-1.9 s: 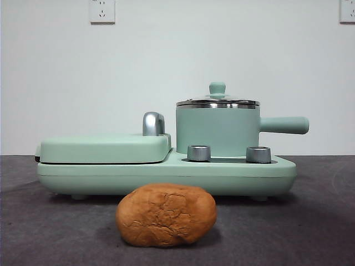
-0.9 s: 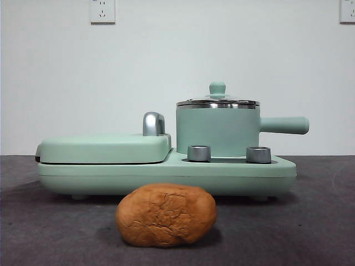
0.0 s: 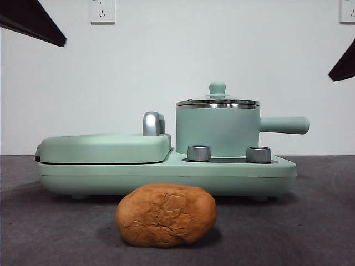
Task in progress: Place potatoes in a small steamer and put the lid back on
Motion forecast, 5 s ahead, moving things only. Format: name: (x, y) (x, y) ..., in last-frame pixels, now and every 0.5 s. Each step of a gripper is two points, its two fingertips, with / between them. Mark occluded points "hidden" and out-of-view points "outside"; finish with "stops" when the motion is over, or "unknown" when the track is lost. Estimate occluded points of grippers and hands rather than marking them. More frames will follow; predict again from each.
glass lid with green knob: (218, 97) (218, 97) (218, 97) (218, 97) (218, 97) (218, 97) (218, 97) (218, 97) (218, 97) (216, 93) (206, 73)
left gripper: (63, 45)/(66, 40) (77, 32)/(89, 25) (111, 32)/(129, 23) (153, 53)/(173, 43) (190, 62)/(209, 54) (207, 78)/(225, 72) (210, 89)/(228, 84) (213, 91)/(227, 89) (215, 92)/(226, 91) (213, 87)/(223, 86) (203, 63)/(214, 60)
right gripper: (329, 75)/(334, 81) (324, 79)/(341, 82) (323, 73)/(342, 78) stops

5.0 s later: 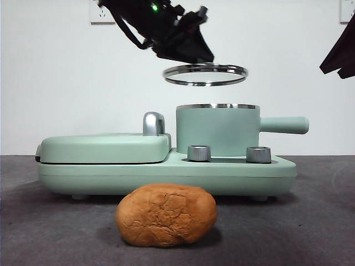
glass lid with green knob: (205, 72) (174, 53) (136, 34) (102, 24) (94, 22) stops
brown potato: (166, 215) (166, 215) (166, 215) (166, 215) (166, 215) (178, 212) (217, 134) (239, 39) (219, 63) (220, 99) hidden
left gripper: (203, 62)/(214, 59) (171, 40)/(183, 38) (133, 17)/(145, 15) (98, 9)/(112, 5) (91, 7)/(105, 3) stops
right gripper: (322, 71)/(341, 77) (305, 69)/(322, 76) (271, 106)/(286, 112) (217, 156)/(238, 151) (171, 200)/(199, 188) (163, 222)/(195, 207) (205, 141)/(237, 132) (226, 42)/(255, 42) (210, 66)/(233, 64) (212, 102)/(231, 102) (212, 116)/(228, 117)

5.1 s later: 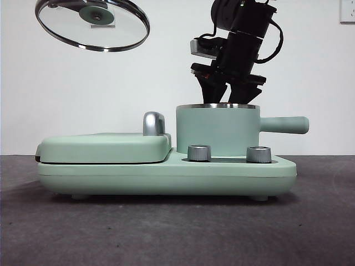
glass lid with green knob: (93, 23) (93, 23) (99, 19) (129, 18) (176, 46) (204, 77) (216, 92) (219, 95) stops
left gripper: (89, 9)/(104, 5) (89, 9)/(104, 5) (97, 5)/(111, 1) (126, 7)/(139, 2) (172, 33)/(184, 28) (202, 68)/(212, 65) (214, 85)/(224, 82) (217, 89)/(227, 87) (216, 92)/(226, 90) (214, 92)/(228, 90) (202, 87)/(223, 82)
right gripper: (211, 118)/(228, 119) (210, 47)/(233, 55) (259, 25)/(287, 37) (313, 8)/(342, 23) outside outside outside outside outside outside outside

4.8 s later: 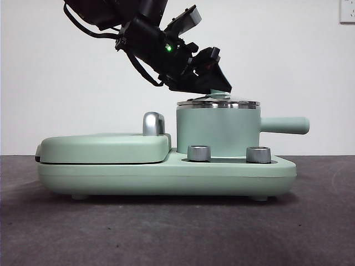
left gripper: (211, 93)/(231, 90) (192, 81)/(213, 73) (138, 48)/(160, 33) (92, 40)/(115, 21) (39, 64)/(67, 37) (12, 65)/(26, 33) outside outside outside outside outside

